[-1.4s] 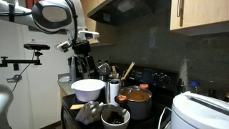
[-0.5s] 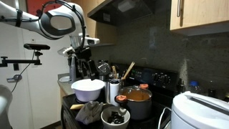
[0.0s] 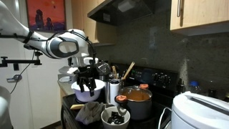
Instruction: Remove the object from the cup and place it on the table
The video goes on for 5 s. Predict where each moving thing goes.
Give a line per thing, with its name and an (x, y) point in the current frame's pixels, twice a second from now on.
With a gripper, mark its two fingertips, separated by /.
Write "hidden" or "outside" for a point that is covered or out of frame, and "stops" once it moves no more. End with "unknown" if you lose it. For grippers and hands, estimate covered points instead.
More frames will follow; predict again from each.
light grey towel: (90, 113) (90, 113) (90, 113) (90, 113) (90, 113) (90, 113) (90, 113) (89, 112) (88, 106) (90, 92) (90, 86)
gripper: (93, 94)/(84, 91) (95, 102)/(85, 98) (96, 102)/(85, 99) (95, 102)/(83, 100) (91, 104)/(80, 101) (90, 107)/(79, 105) (90, 112)/(82, 111) (88, 113)/(87, 112) (82, 101)/(80, 100) (88, 78)/(87, 77) (84, 69)/(83, 69)

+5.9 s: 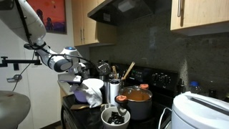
light grey towel: (89, 93) (91, 92) (95, 91) (96, 90) (93, 87) (94, 87) (94, 87) (94, 87) (92, 86) stops
gripper: (77, 88)/(76, 88) (79, 92)/(78, 92) (91, 88)/(90, 88) (94, 81)/(93, 81) (86, 83)/(85, 83) (89, 87)/(87, 87) (94, 86)/(93, 87) (93, 85)/(92, 85) (86, 85)/(85, 85) (83, 87)/(82, 87) (87, 91)/(85, 91)

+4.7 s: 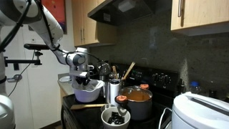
light grey towel: (89, 86) (92, 87) (93, 87) (91, 87) (89, 86) (90, 88) (91, 88) (91, 83) (95, 77) (99, 81) (93, 96)
gripper: (84, 89)/(83, 88) (89, 92)/(88, 92) (95, 88)/(94, 88) (89, 87)/(88, 87) (81, 92)/(80, 92) (87, 97)/(86, 97) (90, 94)/(89, 94) (90, 81)/(89, 81) (99, 66)/(98, 65) (103, 65)/(101, 65) (95, 84)/(94, 84)

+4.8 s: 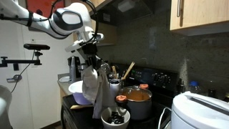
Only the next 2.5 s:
light grey towel: (97, 91) (89, 104) (92, 113) (93, 114) (92, 114) (89, 114)
gripper: (98, 75)/(97, 75) (92, 97)/(91, 97) (98, 107)/(96, 107) (104, 111)/(96, 109) (107, 96)/(97, 95) (108, 80)/(98, 81)

